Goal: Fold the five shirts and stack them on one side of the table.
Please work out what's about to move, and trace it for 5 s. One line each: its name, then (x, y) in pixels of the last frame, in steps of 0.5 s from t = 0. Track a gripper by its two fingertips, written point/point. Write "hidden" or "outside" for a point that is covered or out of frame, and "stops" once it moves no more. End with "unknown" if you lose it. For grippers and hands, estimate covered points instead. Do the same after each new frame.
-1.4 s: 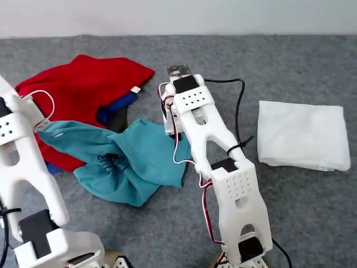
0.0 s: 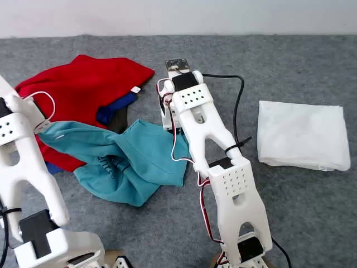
teal T-shirt: (120, 157) (120, 157) (120, 157) (120, 148) (120, 140) (121, 127) (146, 102) (184, 114) (185, 143) (179, 129) (178, 147)
left gripper: (37, 132)/(35, 135) (37, 132)/(35, 135) (37, 132)/(35, 135) (37, 122)/(34, 125) (36, 112)/(33, 115) (37, 87)/(33, 89) (29, 36)/(24, 38) (27, 53)/(21, 56) (59, 74)/(53, 76) (83, 70)/(79, 71) (107, 106)/(103, 106)
right gripper: (173, 133)/(184, 130) (175, 139)/(183, 136) (177, 145)/(182, 142) (172, 122)/(176, 119) (167, 99)/(170, 96) (172, 67)/(175, 64) (257, 20)/(262, 17) (328, 6)/(334, 5) (293, 12)/(298, 10) (256, 32)/(261, 29) (235, 80)/(239, 77)

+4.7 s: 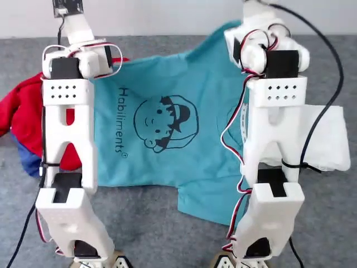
teal T-shirt: (176, 124) (177, 150) (176, 157) (175, 161) stops
red shirt: (70, 106) (70, 106) (70, 106) (70, 106) (70, 106) (70, 106) (70, 106) (70, 106) (70, 106) (69, 102) (67, 96)
left gripper: (93, 68)/(90, 69) (108, 122)/(105, 122) (106, 152)/(103, 152) (98, 166)/(94, 165) (96, 174)/(87, 171) (90, 157)/(73, 157) (83, 142)/(64, 144) (78, 136)/(60, 139) (73, 130)/(56, 133) (57, 125)/(44, 128) (32, 121)/(27, 123)
right gripper: (242, 40)/(245, 37) (237, 99)/(240, 95) (244, 145)/(247, 141) (255, 181)/(258, 178) (259, 189)/(264, 184) (256, 174)/(264, 168) (251, 157)/(260, 149) (244, 143)/(253, 135) (237, 130)/(246, 122) (231, 125)/(241, 117) (225, 126)/(236, 118)

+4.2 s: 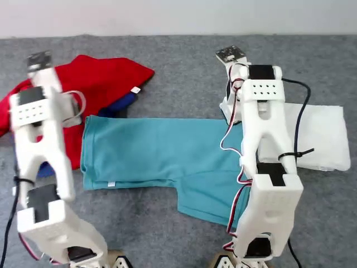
teal T-shirt: (173, 161) (173, 161) (173, 161) (173, 161) (173, 161) (173, 161) (173, 161) (173, 161) (173, 160) (170, 154) (168, 151)
red shirt: (70, 106) (68, 99) (64, 91) (54, 76) (51, 81) stops
dark blue shirt: (69, 130) (65, 128) (61, 123) (54, 107) (54, 109) stops
left gripper: (71, 128)/(55, 131) (47, 124)/(37, 126) (23, 113)/(20, 115) (5, 78)/(2, 80) (24, 72)/(12, 79) (71, 62)/(55, 67) (100, 113)/(84, 117) (97, 130)/(83, 134) (96, 133)/(82, 137) stops
right gripper: (234, 125)/(244, 116) (228, 126)/(239, 117) (224, 127)/(235, 118) (224, 127)/(235, 118) (224, 130)/(235, 122) (230, 146)/(238, 135) (222, 183)/(227, 171) (212, 216)/(214, 210) (212, 212)/(213, 208) (212, 180)/(213, 176) (205, 156)/(207, 152)

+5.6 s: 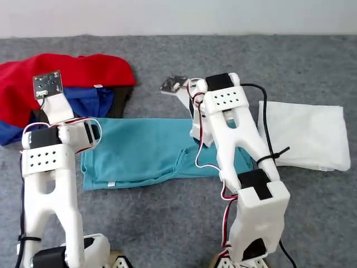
teal T-shirt: (167, 150) (167, 150) (167, 150) (167, 150) (166, 151) (157, 153) (148, 155) (155, 153) (173, 148) (188, 145) (188, 147)
left gripper: (96, 133)/(81, 137) (95, 139)/(76, 143) (108, 162)/(83, 167) (103, 162)/(79, 168) (98, 161)/(75, 168) (89, 155)/(75, 159) (81, 149)/(74, 151) (112, 141)/(108, 142) (170, 133)/(166, 132) (210, 123)/(205, 121) (180, 109)/(170, 107)
right gripper: (202, 145)/(210, 137) (211, 171)/(216, 161) (210, 176)/(215, 165) (210, 176)/(215, 165) (210, 176)/(216, 165) (211, 171)/(217, 161) (212, 167)/(218, 157) (222, 162)/(228, 153) (237, 157)/(244, 148) (247, 152)/(254, 144) (235, 148)/(243, 141)

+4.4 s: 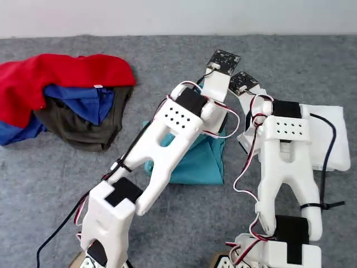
teal T-shirt: (187, 145) (188, 147) (188, 149) (189, 150) (189, 150) (187, 152) stops
left gripper: (216, 126)/(212, 124) (186, 112)/(177, 110) (155, 98)/(143, 97) (161, 120)/(148, 117) (172, 134)/(161, 131) (166, 161)/(158, 159) (158, 171)/(152, 169) (151, 154)/(144, 153) (147, 144)/(140, 143) (147, 143)/(140, 142) (139, 148)/(132, 147)
right gripper: (249, 152)/(257, 145) (238, 149)/(245, 141) (226, 145)/(233, 138) (218, 158)/(226, 151) (218, 147)/(225, 141) (216, 127)/(223, 121) (211, 117)/(219, 112) (206, 110)/(214, 104) (210, 134)/(219, 128) (226, 172)/(236, 166) (239, 164)/(250, 160)

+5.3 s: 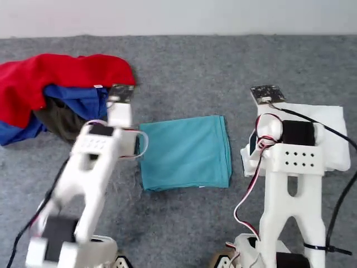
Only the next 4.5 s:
left gripper: (131, 156)/(124, 155) (113, 170)/(106, 170) (94, 183)/(87, 184) (80, 194)/(73, 196) (80, 194)/(73, 196) (80, 194)/(73, 196) (95, 171)/(86, 172) (131, 135)/(117, 133) (149, 129)/(133, 126) (149, 126)/(132, 123)
right gripper: (249, 164)/(261, 161) (237, 164)/(251, 164) (224, 165)/(240, 166) (213, 167)/(232, 169) (209, 172)/(230, 174) (205, 175)/(221, 176) stops

